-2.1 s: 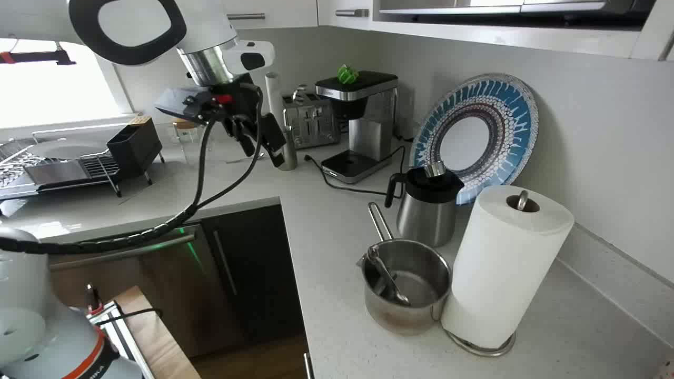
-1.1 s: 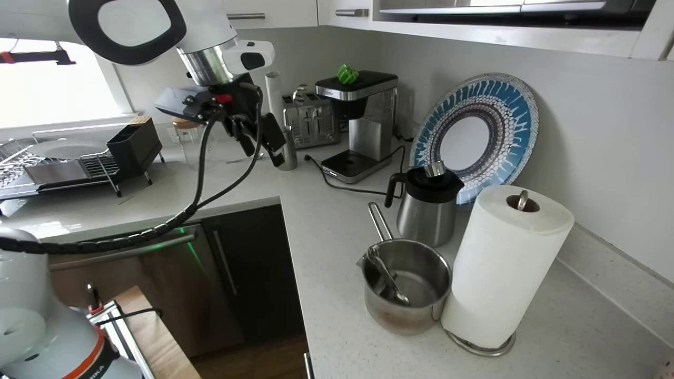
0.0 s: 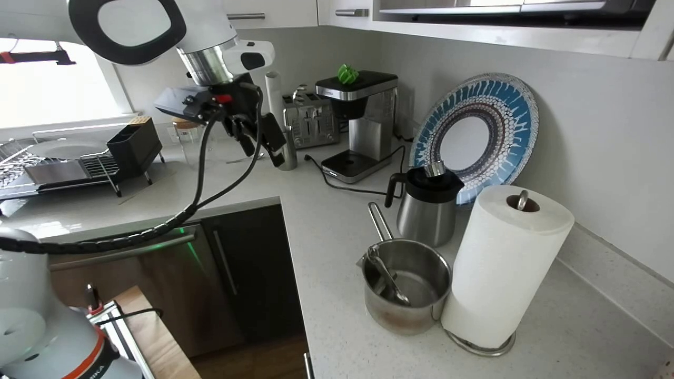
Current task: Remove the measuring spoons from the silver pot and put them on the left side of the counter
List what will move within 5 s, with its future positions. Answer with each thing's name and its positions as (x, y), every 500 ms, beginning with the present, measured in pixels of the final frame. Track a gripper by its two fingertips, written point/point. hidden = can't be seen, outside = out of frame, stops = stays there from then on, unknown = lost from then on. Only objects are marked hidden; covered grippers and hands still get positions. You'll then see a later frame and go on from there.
gripper: (280, 165)/(253, 156) (280, 165)/(253, 156) (280, 165)/(253, 156) (301, 182)/(278, 170) (317, 212)/(296, 194) (324, 263)/(295, 236) (333, 286)/(299, 257) (370, 273)/(328, 260) (383, 262)/(342, 252) (378, 253)/(349, 246) (369, 257)/(349, 252)

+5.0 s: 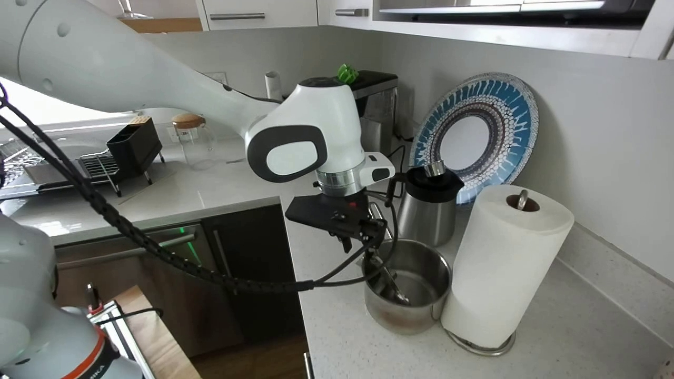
gripper: (369, 257)/(349, 252) (371, 258)/(353, 253) (376, 254)/(353, 248) (369, 250)/(365, 249) (370, 245)/(370, 245) (377, 225)/(375, 225) (385, 236)/(361, 233) (385, 237)/(355, 229) (384, 245)/(355, 233) (375, 260)/(356, 249) (382, 258)/(364, 249)

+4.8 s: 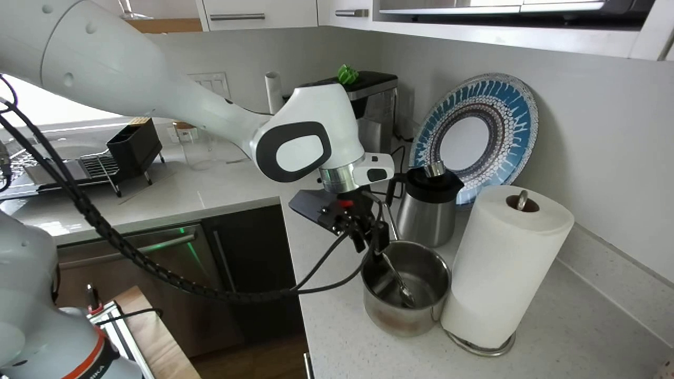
metal measuring spoons: (392, 276) (394, 272) (396, 268) (395, 263) (386, 258) stops
silver pot: (405, 284) (407, 281) (408, 278) (406, 274) (394, 268) stops
gripper: (379, 261)/(362, 251) (384, 254)/(373, 248) (384, 248)/(382, 247) (385, 228)/(383, 228) (373, 213)/(371, 212) (372, 226)/(358, 222) (388, 238)/(363, 227) (394, 234)/(368, 223) (396, 233)/(369, 218) (394, 229)/(370, 213) (387, 227)/(365, 213)

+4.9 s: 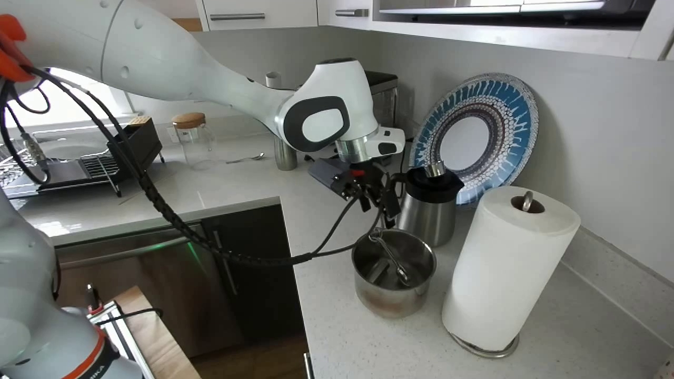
gripper: (391, 227)/(368, 212) (374, 235)/(354, 220) (377, 237)/(365, 226) (378, 232)/(376, 229) (379, 230)/(378, 229) (380, 227)/(379, 227) (375, 216)/(373, 216) (370, 213)/(367, 212) (379, 217)/(361, 211) (377, 226)/(362, 214) (378, 223)/(369, 215)

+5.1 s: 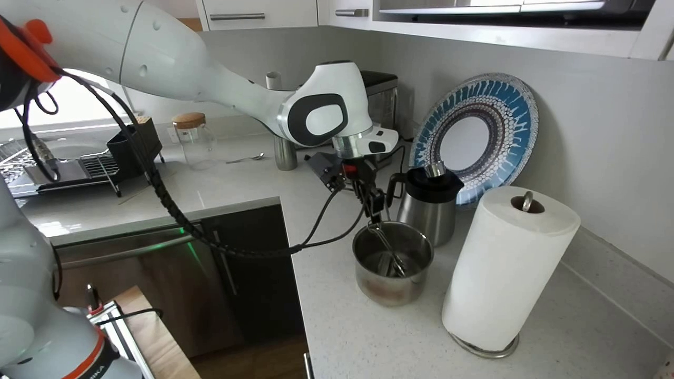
metal measuring spoons: (386, 251) (386, 251) (386, 251) (386, 250) (383, 249) (381, 248) (381, 249) (383, 250) (387, 244) (385, 237) (379, 225)
silver pot: (393, 259) (393, 259) (393, 259) (393, 259) (393, 259) (393, 259) (393, 259) (394, 259) (397, 259) (399, 254) (393, 243)

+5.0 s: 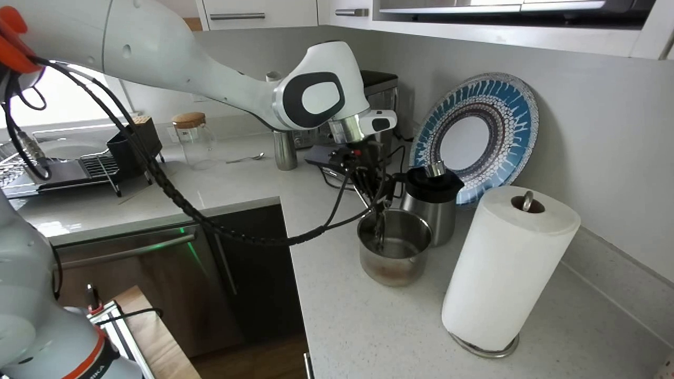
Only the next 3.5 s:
metal measuring spoons: (379, 225) (379, 209) (368, 168) (342, 162) (327, 171) (327, 177) (332, 196) (339, 203)
gripper: (381, 211)/(379, 210) (382, 187)/(380, 187) (373, 148)/(371, 148) (344, 147)/(342, 147) (336, 161)/(334, 161) (334, 165)/(332, 165) (343, 174)/(335, 174) (353, 163)/(329, 165)

